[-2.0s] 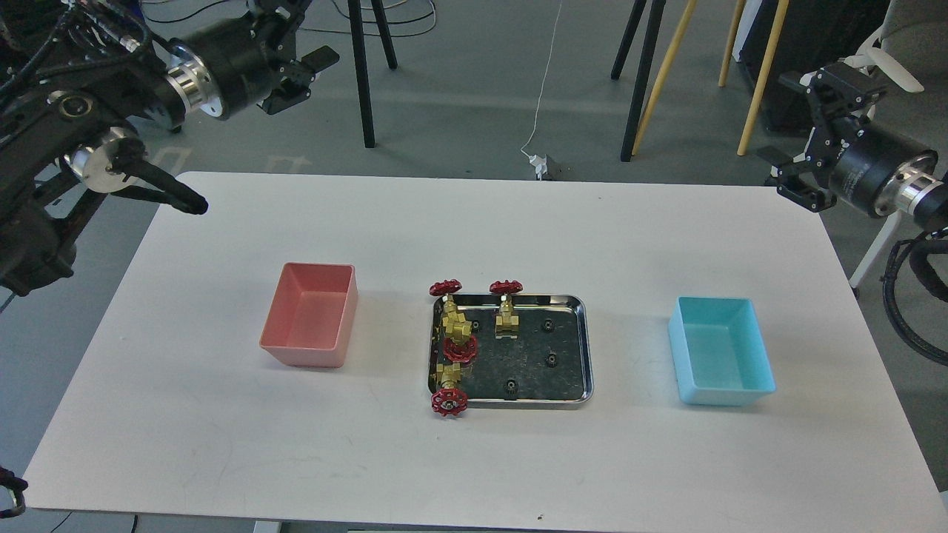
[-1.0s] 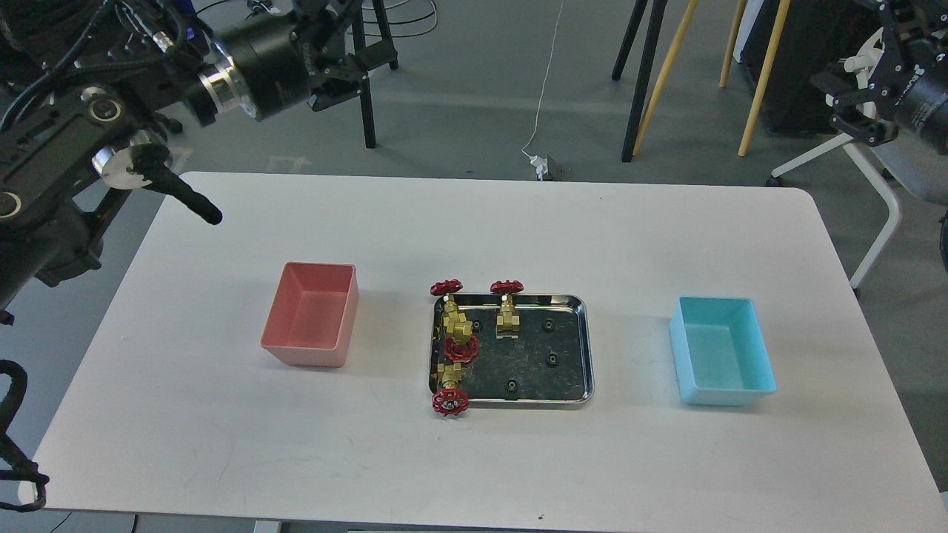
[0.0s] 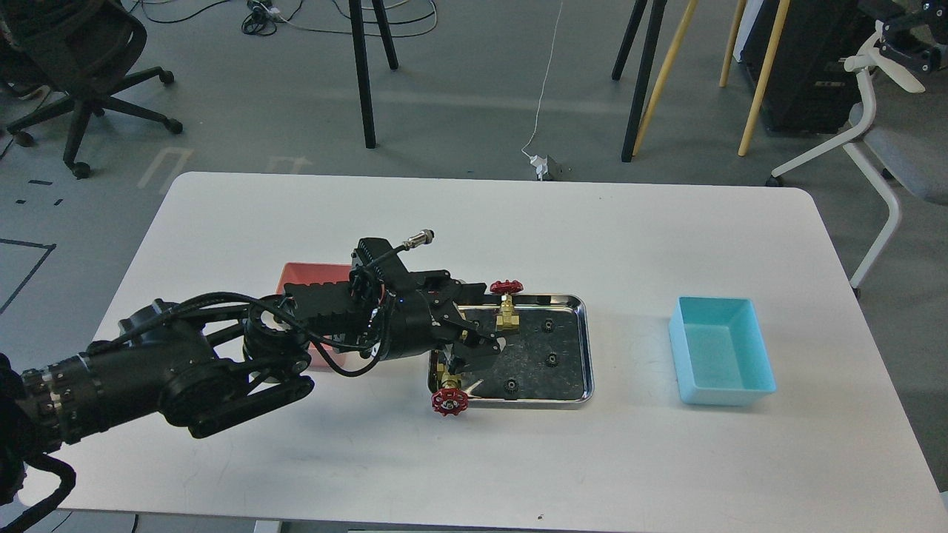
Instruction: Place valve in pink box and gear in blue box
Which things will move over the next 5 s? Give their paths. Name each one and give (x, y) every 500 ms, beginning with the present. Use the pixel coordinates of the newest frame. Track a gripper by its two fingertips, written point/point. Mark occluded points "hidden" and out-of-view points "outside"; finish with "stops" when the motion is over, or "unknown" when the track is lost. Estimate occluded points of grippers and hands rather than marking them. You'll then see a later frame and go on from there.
brass valve with red handwheel: hidden (461, 341) (461, 341) (461, 343) (461, 346) (458, 330) (358, 280) (321, 282) (311, 299) (323, 298) (323, 299)
robot's left gripper: (511, 325)/(479, 285) (489, 333)/(459, 293) (478, 336)/(449, 300) (473, 329)/(456, 308) (468, 329)/(464, 322) (464, 312)/(459, 305) (362, 263)/(356, 257) (319, 264)/(312, 259) (318, 287)/(290, 272) (313, 231)/(269, 221) outside
robot's right gripper: outside outside outside outside/(891, 2) outside/(899, 2) outside/(905, 12) outside outside outside outside (688, 7)/(701, 71)

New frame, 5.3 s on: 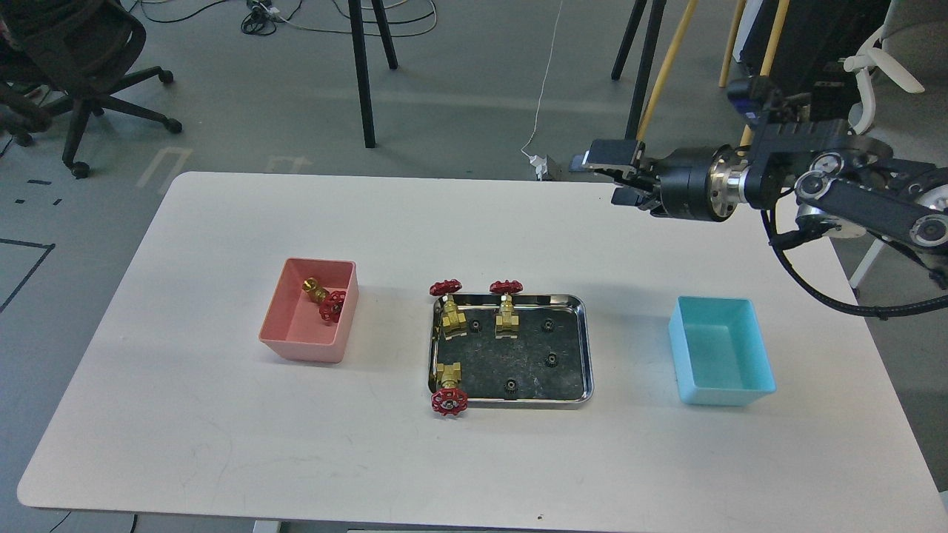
robot's right gripper: (569, 174)/(610, 201) (528, 324)/(575, 306) (521, 352)/(558, 327) (543, 349)/(578, 326) (543, 346)/(578, 324) (533, 347)/(569, 327) (528, 364)/(564, 344) (539, 366)/(567, 349) (545, 369)/(570, 352) (545, 366)/(566, 352) (545, 366)/(562, 355)

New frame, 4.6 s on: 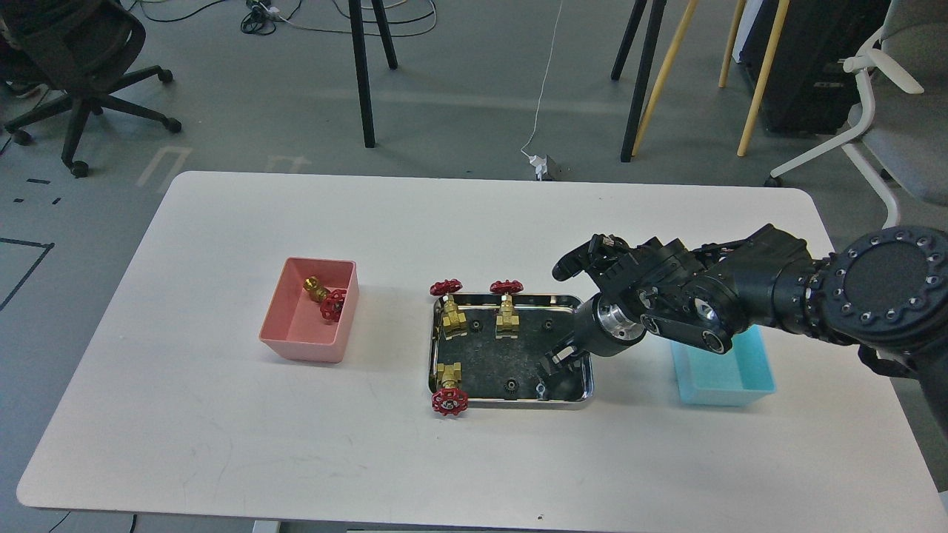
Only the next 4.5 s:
small black gear: hidden (551, 361) (549, 364) (543, 355) (531, 308) (572, 303) (638, 331) (703, 359) (699, 372) (700, 381)
robot's right gripper: (544, 365)/(565, 352) (547, 366)/(563, 355) (549, 364)/(562, 355) (553, 362)/(558, 358) (516, 300)/(522, 298) (591, 295)/(598, 294) (734, 314)/(741, 316) (723, 334)/(762, 345) (681, 233)/(720, 254) outside/(708, 30)

